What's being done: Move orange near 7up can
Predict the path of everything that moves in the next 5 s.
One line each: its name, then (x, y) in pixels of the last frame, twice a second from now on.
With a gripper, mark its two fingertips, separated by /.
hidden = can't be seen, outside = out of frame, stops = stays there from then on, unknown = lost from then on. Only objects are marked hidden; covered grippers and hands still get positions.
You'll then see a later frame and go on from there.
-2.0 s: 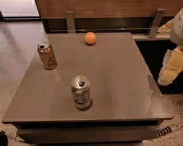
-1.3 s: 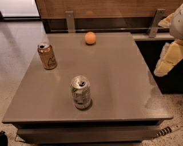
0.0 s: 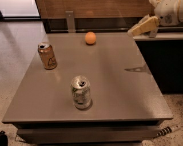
robot gripper with yellow fingers: (129, 34)/(150, 0) (123, 36)/(142, 5) (116, 37)/(134, 9) (108, 38)/(126, 14) (99, 40)/(117, 19) (93, 41)/(111, 22) (90, 42)/(108, 24) (86, 45)/(103, 29) (82, 46)/(98, 31) (81, 43)/(92, 32) (80, 41)/(88, 33)

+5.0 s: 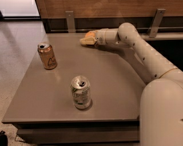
orange: (90, 38) (89, 38) (91, 36) (94, 33) (98, 30) (102, 28) (105, 29) (111, 39) (115, 51) (114, 65) (110, 77)
robot gripper with yellow fingers: (80, 41)/(88, 33) (80, 41)/(87, 33) (82, 39)/(89, 31) (85, 36)/(92, 28) (88, 34)/(95, 25) (92, 32)/(100, 22) (94, 35)/(102, 23) (99, 44)/(107, 31) (103, 56)/(110, 43) (102, 70)/(109, 56) (99, 82)/(105, 68)

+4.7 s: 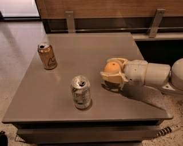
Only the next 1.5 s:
orange: (113, 70) (109, 81) (108, 85) (108, 86)
robot gripper with yellow fingers: (101, 74)/(108, 61) (98, 85)/(104, 72) (96, 89)/(103, 75) (96, 90)/(103, 76)

